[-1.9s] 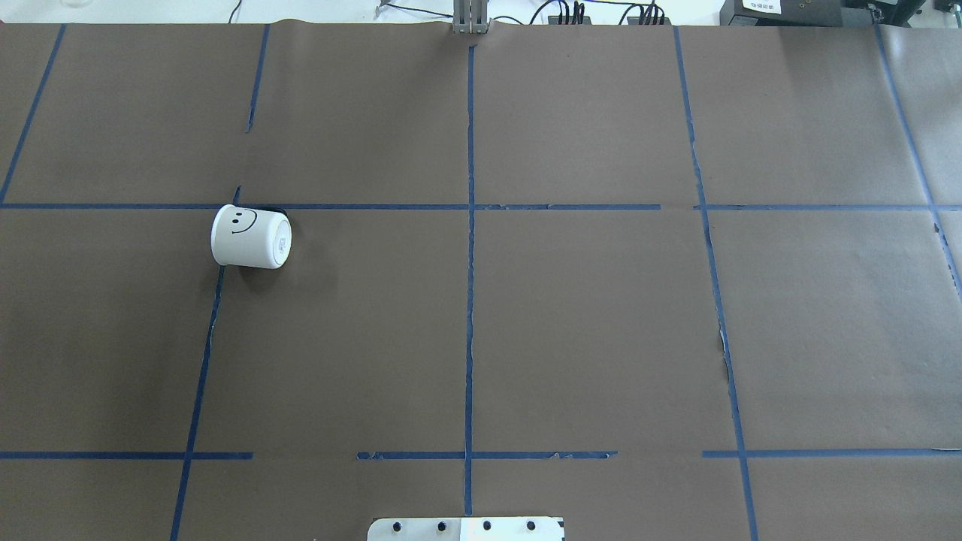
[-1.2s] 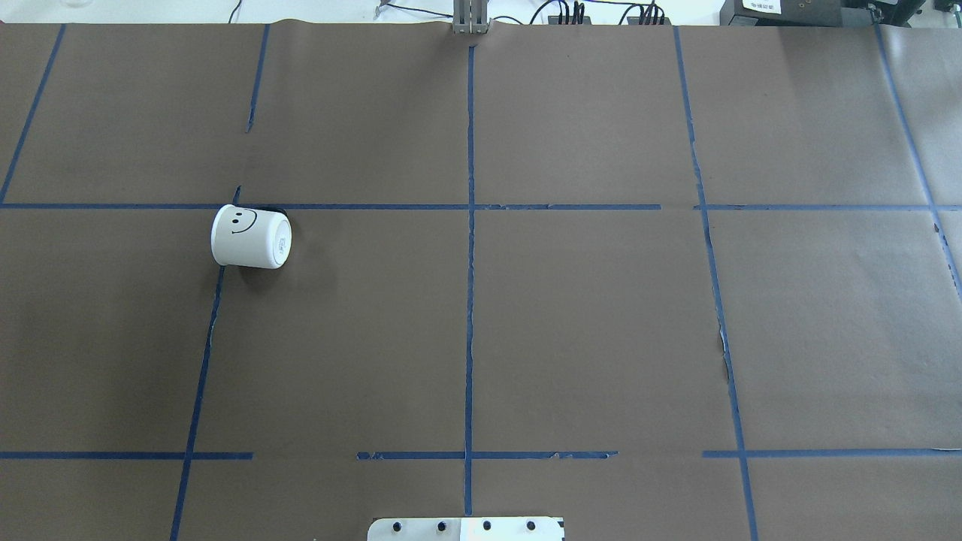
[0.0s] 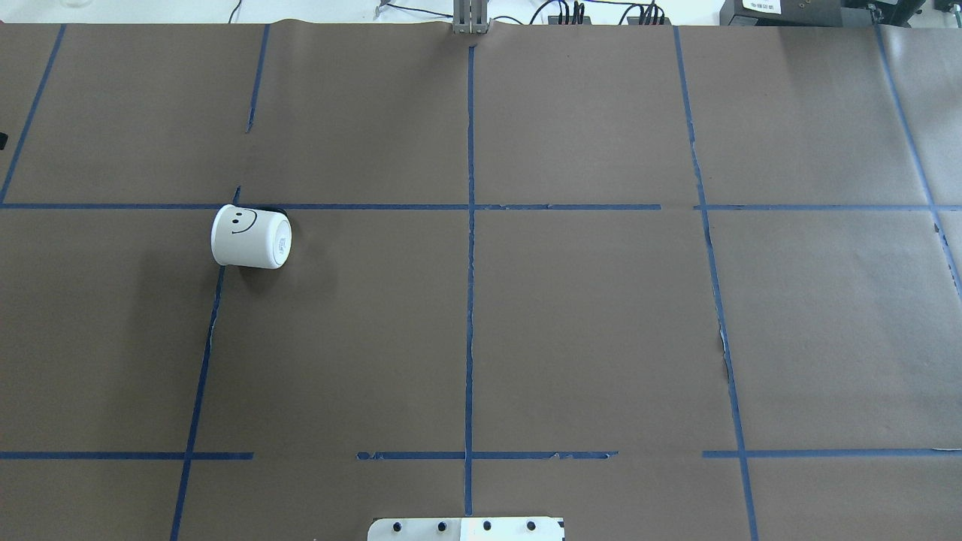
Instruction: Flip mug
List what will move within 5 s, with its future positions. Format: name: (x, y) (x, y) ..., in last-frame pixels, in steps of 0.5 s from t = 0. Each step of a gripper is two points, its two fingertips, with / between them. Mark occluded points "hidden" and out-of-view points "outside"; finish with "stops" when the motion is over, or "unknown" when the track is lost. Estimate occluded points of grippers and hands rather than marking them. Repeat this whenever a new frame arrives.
robot's left gripper: outside (45, 169)/(80, 173) (94, 206)/(122, 203) (121, 220)/(146, 212) (172, 225)/(195, 210) (192, 220)/(212, 201) (221, 224)/(242, 204) (234, 227)/(254, 209) (249, 222)/(258, 214) (257, 220)/(263, 214) (268, 224)/(271, 221)

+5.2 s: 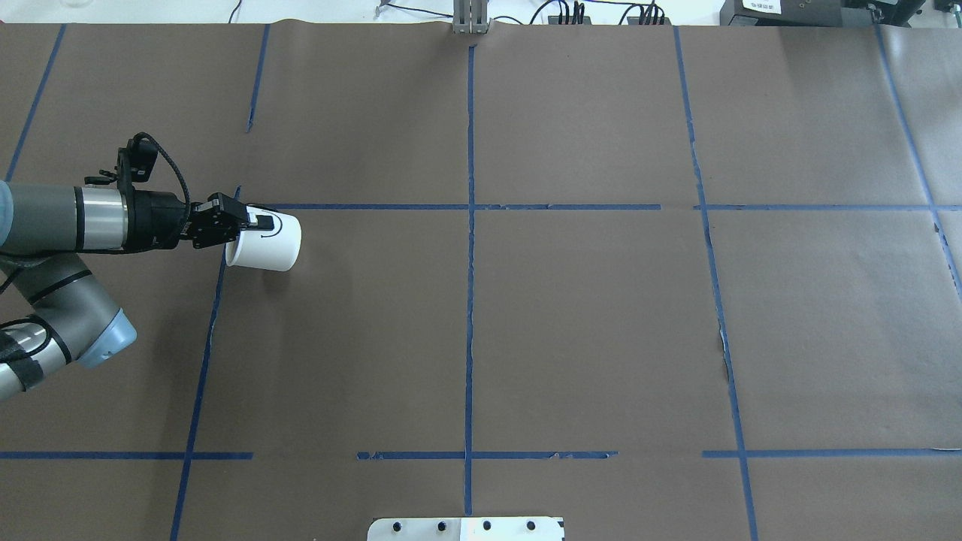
white smiley mug: (263, 240) (273, 238) (299, 235) (346, 238) (392, 242) (436, 246) (450, 259) (464, 273) (474, 283) stops
robot's left gripper: (272, 225)/(273, 223) (280, 222)/(280, 221) (312, 217)/(313, 216) (364, 214)/(366, 213) (417, 220)/(420, 219) (467, 234)/(470, 234) (490, 252)/(493, 252) (491, 275)/(495, 275) (497, 282)/(501, 283) (477, 271)/(525, 280) (461, 223)/(522, 233)

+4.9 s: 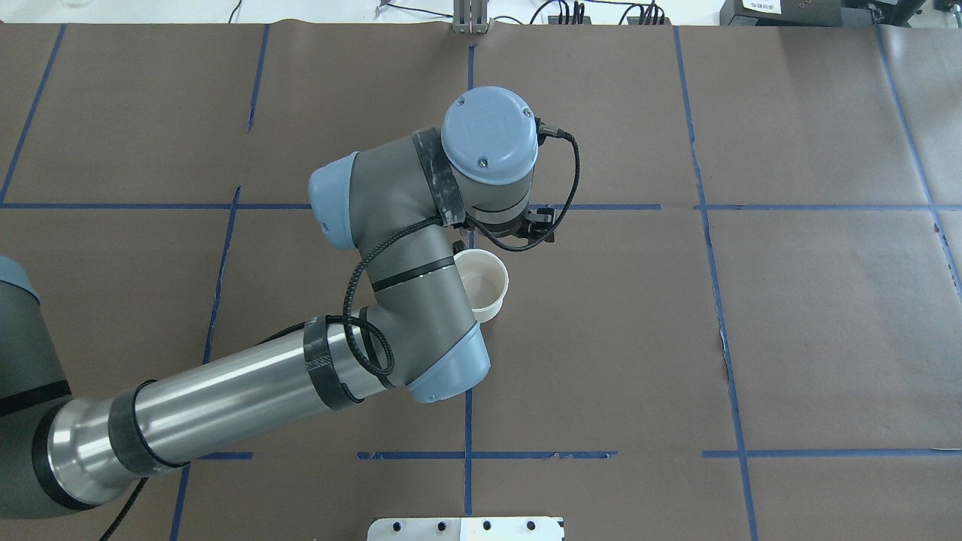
robot's left gripper: (466, 230)/(526, 240) (398, 194)/(461, 208) (281, 132)/(340, 156) (182, 114)/(238, 140) (31, 104)/(85, 128) outside outside outside outside stops

